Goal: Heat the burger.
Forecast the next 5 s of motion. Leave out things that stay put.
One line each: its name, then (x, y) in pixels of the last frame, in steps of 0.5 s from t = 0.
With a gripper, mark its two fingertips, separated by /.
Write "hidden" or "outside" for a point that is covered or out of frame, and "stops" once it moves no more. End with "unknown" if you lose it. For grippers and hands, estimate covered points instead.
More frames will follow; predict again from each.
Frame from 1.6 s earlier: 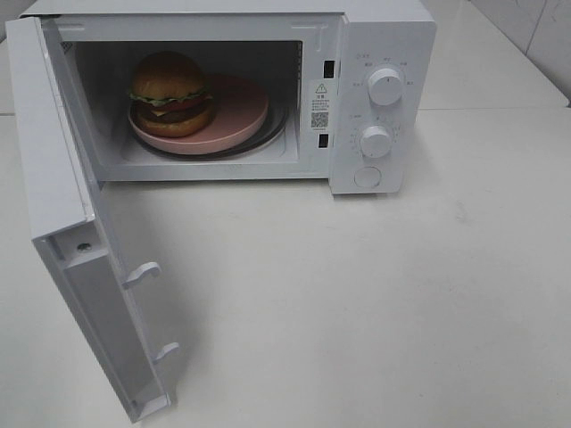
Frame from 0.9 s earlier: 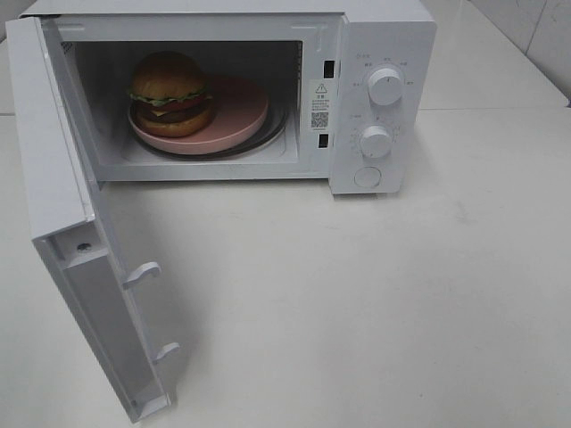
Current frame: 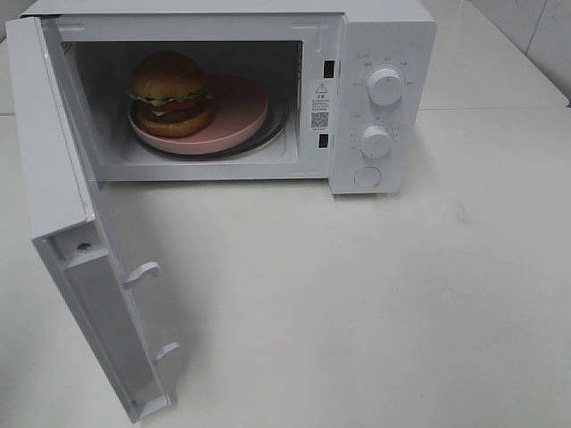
white microwave door: (87, 218) (87, 218) (87, 218) (91, 217) (95, 216) (127, 193) (174, 146) (185, 119) (184, 110) stops
left gripper: outside outside outside outside outside (66, 146)/(69, 154) (133, 109)/(138, 117) (194, 77)/(198, 83) (238, 74)/(244, 79) (275, 95)/(280, 100) (311, 117)/(317, 121)

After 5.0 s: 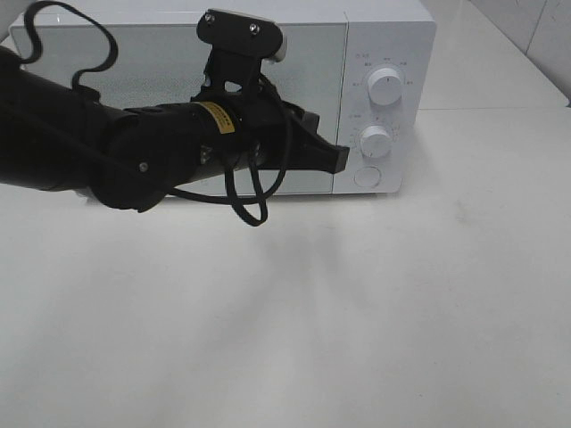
left gripper: (311, 117)/(317, 121) (239, 159)/(246, 165) (166, 202)/(176, 209) outside outside outside outside outside outside outside outside

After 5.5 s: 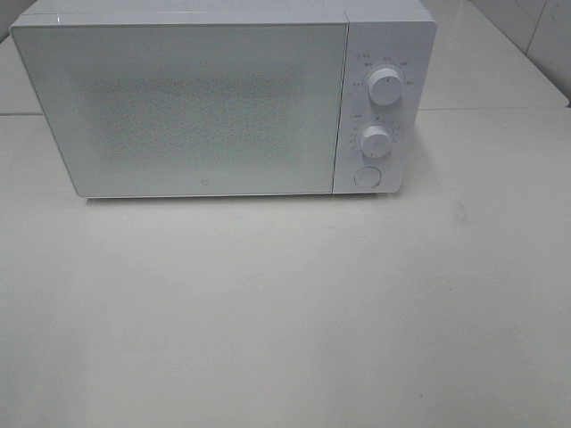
right gripper: outside outside outside outside outside outside outside (522, 126)/(567, 130) (471, 152)/(546, 156) (410, 156)/(498, 159) (360, 144)/(447, 145)

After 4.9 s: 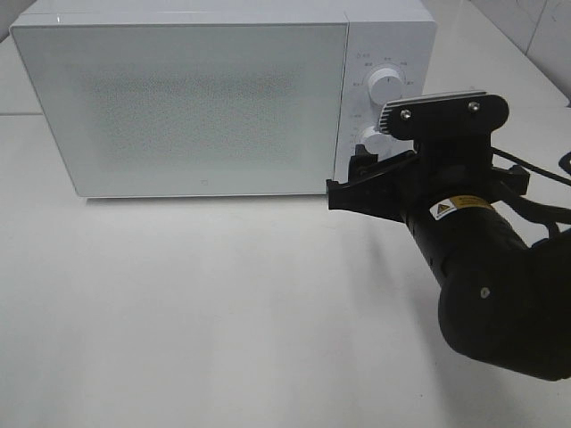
right gripper: (360, 148)/(450, 149) (358, 136)/(440, 137) (345, 136)/(422, 137) (340, 131)/(414, 132) (338, 133)/(410, 135) (336, 136)/(407, 137) (340, 136)/(402, 137) (358, 137)/(391, 139) (360, 137)/(391, 139) (366, 132)/(384, 146) (374, 127)/(376, 154)

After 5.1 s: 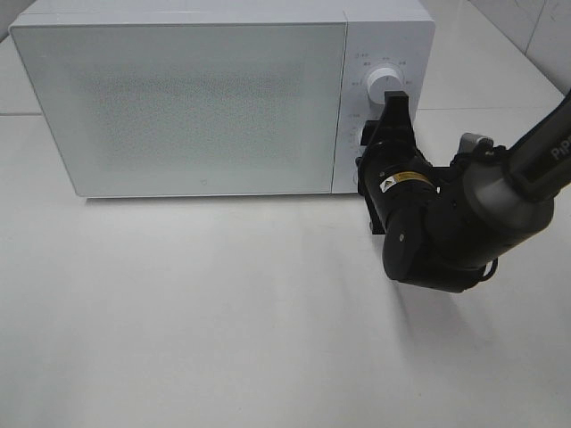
right gripper: (376, 126)/(374, 156) (377, 126)/(372, 156) (379, 126)/(371, 155) (379, 126)/(369, 157) (372, 127)/(369, 169) (356, 133)/(359, 163) (351, 144)/(358, 149) (346, 155)/(353, 147) outside outside outside

